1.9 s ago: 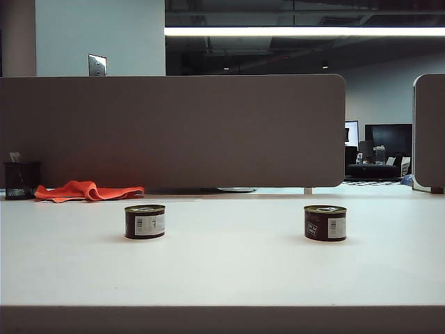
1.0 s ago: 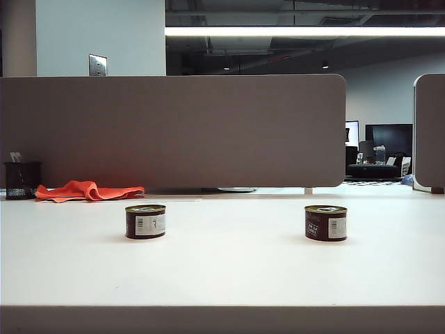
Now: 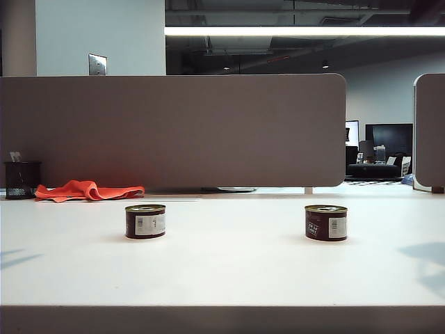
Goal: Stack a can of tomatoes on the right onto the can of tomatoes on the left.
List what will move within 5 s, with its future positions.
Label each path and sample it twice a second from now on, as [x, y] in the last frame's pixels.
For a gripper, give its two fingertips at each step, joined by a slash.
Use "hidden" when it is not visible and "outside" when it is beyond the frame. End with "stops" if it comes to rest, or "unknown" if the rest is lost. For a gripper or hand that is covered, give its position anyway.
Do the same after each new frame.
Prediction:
right black gripper: outside [301, 136]/[349, 137] [304, 172]/[354, 171] [303, 202]/[355, 202] [304, 212]/[355, 213] [310, 213]/[352, 214] [312, 214]/[352, 214] [310, 212]/[350, 212] [309, 212]/[348, 210] stops

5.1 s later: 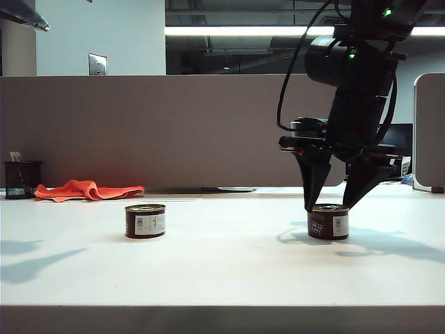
dark tomato can with white label: [328, 221] [279, 167] [202, 128] [160, 168] [143, 195] stops
right black gripper: [309, 211]/[346, 209] [262, 158]/[297, 158] [186, 115]/[222, 120] [142, 157]/[179, 158] [124, 184]/[163, 183] [139, 119]/[171, 123] [188, 0]/[216, 52] outside outside outside outside
left black gripper: [48, 29]/[91, 1] [35, 32]/[81, 10] [5, 41]/[54, 33] [2, 43]/[50, 36] [3, 44]/[50, 35] [5, 42]/[49, 34] [0, 37]/[29, 31] outside outside outside [0, 118]/[3, 111]

